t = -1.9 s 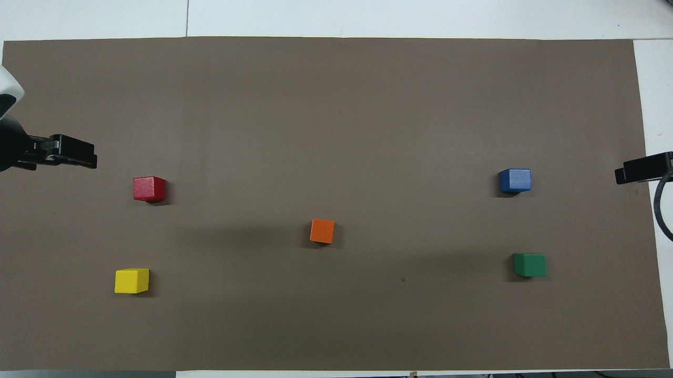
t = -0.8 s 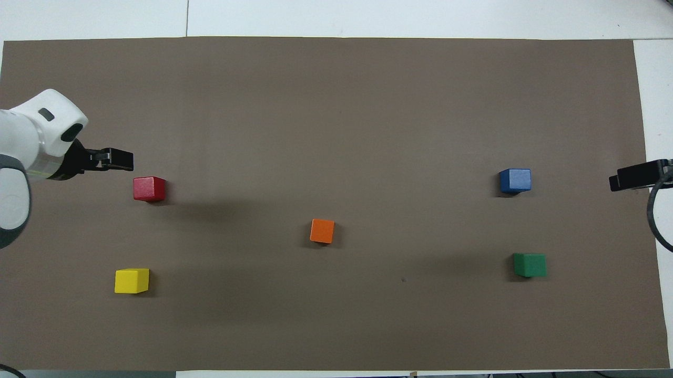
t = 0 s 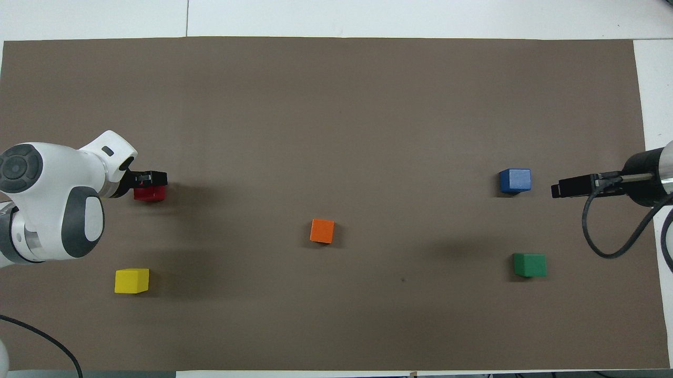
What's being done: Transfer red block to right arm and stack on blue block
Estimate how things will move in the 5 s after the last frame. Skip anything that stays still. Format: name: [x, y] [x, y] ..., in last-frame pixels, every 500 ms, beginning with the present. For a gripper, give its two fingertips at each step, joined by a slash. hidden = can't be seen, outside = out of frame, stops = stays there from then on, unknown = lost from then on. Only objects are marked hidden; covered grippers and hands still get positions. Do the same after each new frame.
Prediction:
red block: [149, 189] [152, 189] [179, 184] [243, 180] [332, 212] [394, 242] [399, 258] [396, 259] [394, 252] [390, 217] [385, 174]
robot's left gripper: [161, 181]/[124, 184] [159, 189]/[138, 193] [193, 162]/[174, 181] [269, 169]/[261, 202] [375, 204]/[376, 240] [398, 235]/[399, 269] [396, 241]/[397, 275] [395, 239]/[396, 278] [327, 191]/[331, 254] [229, 170]/[210, 219] [135, 175]/[93, 204]
robot's right gripper: [583, 190]/[542, 190] [521, 182]/[503, 180] [474, 187]/[485, 184] [421, 226]/[459, 228] [403, 260]/[453, 265] [380, 260]/[431, 263] [379, 258]/[417, 262] [378, 259]/[409, 263] [378, 256]/[409, 261] [374, 219]/[403, 220] [370, 175]/[387, 168]

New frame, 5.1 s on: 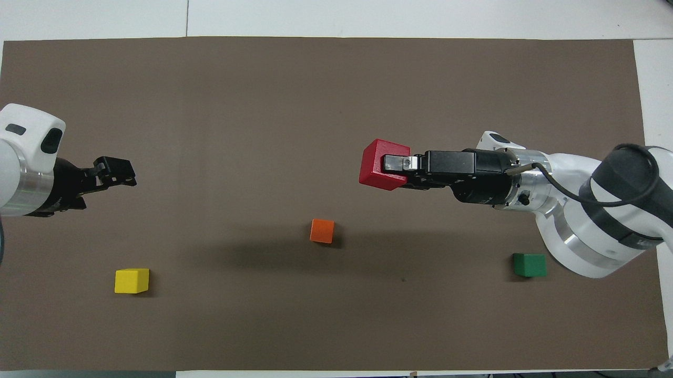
red block: [385, 165] [404, 176] [468, 187] [527, 196] [550, 193] [537, 179] [530, 175] stops
robot's left gripper: [130, 179]/[83, 201] [102, 149]/[47, 160] [104, 155]/[46, 160] [118, 172]/[62, 175] [111, 179]/[56, 180] [110, 179]/[55, 180] [108, 165]/[51, 166] [114, 164]/[58, 166] stops
robot's right gripper: [372, 172]/[384, 164] [401, 181]/[394, 176] [467, 192]/[444, 192] [550, 194]/[518, 196] [567, 196]/[536, 200] [549, 178]/[523, 181] [538, 175]/[513, 178] [538, 174]/[514, 177] [551, 174]/[512, 176] [583, 152]/[537, 158] [642, 157]/[587, 166]

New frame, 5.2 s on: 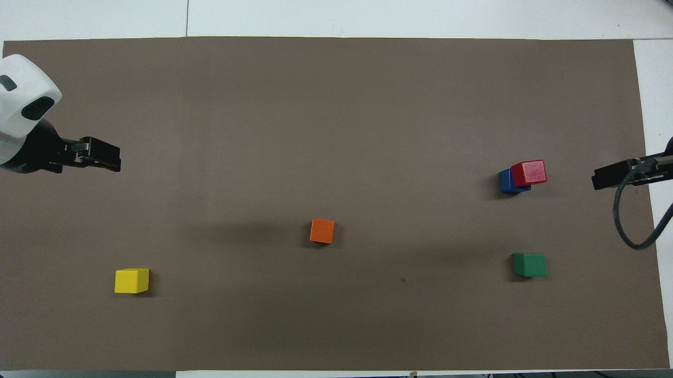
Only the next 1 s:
robot's left gripper: [114, 164]/[59, 166] [111, 164]/[55, 166] [100, 169]/[41, 171]
robot's right gripper: [657, 173]/[599, 181] [663, 161]/[605, 168] [664, 166]/[608, 171]

